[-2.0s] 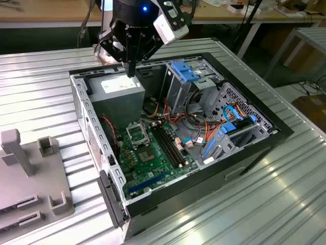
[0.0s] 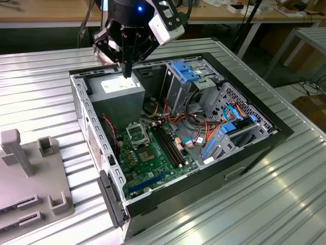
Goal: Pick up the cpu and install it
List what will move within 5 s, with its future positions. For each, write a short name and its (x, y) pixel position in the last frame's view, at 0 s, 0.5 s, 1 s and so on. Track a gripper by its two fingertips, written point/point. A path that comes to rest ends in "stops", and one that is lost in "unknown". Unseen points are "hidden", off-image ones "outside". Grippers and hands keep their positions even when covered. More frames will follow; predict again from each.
gripper: (126, 75)/(126, 75) (125, 75)/(125, 75) (125, 75)/(124, 75) (124, 75)/(124, 75) (123, 76)/(123, 76) (122, 76)/(122, 76) (121, 76)/(121, 76) (120, 76)/(120, 76) (119, 76)/(119, 76) stops

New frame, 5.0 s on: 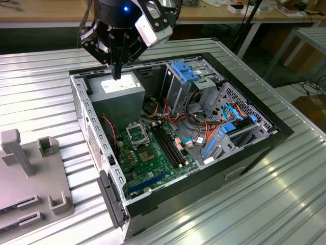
gripper: (116, 77)/(116, 77) (115, 77)/(114, 77) (113, 77)/(112, 77) (111, 78)/(111, 78) (109, 78)/(109, 78) (108, 78)/(108, 78) (106, 79)/(106, 79) stops

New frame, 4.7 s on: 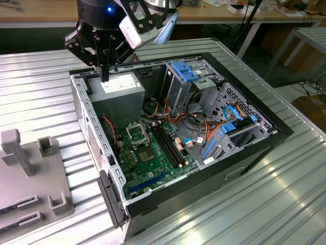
gripper: (104, 79)/(104, 79) (103, 79)/(103, 79) (100, 80)/(100, 80) (98, 80)/(97, 80) (96, 80)/(96, 80) (94, 81)/(94, 81) (93, 81)/(93, 81) (92, 81)/(92, 81) (91, 81)/(90, 81) (89, 81)/(89, 81) (88, 82)/(87, 82)

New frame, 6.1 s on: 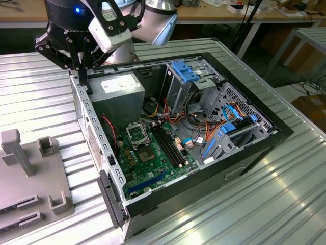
gripper: (83, 82)/(83, 83) (81, 83)/(81, 83) (79, 83)/(79, 83) (77, 84)/(77, 84) (76, 84)/(75, 84) (74, 84)/(74, 84) (72, 84)/(72, 85) (71, 85)/(70, 85) (69, 85)/(69, 85) (68, 85)/(67, 85) (66, 86)/(66, 86)

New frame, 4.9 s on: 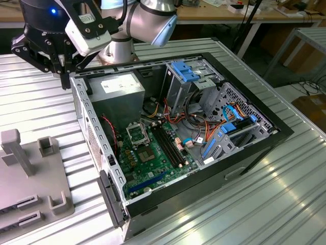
gripper: (66, 86)/(66, 86) (65, 86)/(65, 86) (63, 86)/(62, 86) (61, 87)/(61, 87) (59, 87)/(59, 87) (57, 87)/(57, 87) (55, 88)/(55, 88) (52, 88)/(52, 88) (48, 90)/(48, 90) (44, 92)/(44, 92) (37, 95)/(37, 95)

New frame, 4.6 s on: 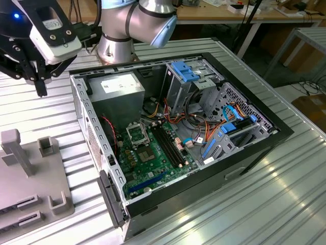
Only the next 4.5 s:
gripper: (43, 92)/(43, 92) (37, 95)/(36, 95) (35, 96)/(35, 96) (35, 96)/(34, 96) (34, 96)/(34, 96) (28, 97)/(28, 97) (23, 98)/(22, 98) (22, 98)/(22, 98) stops

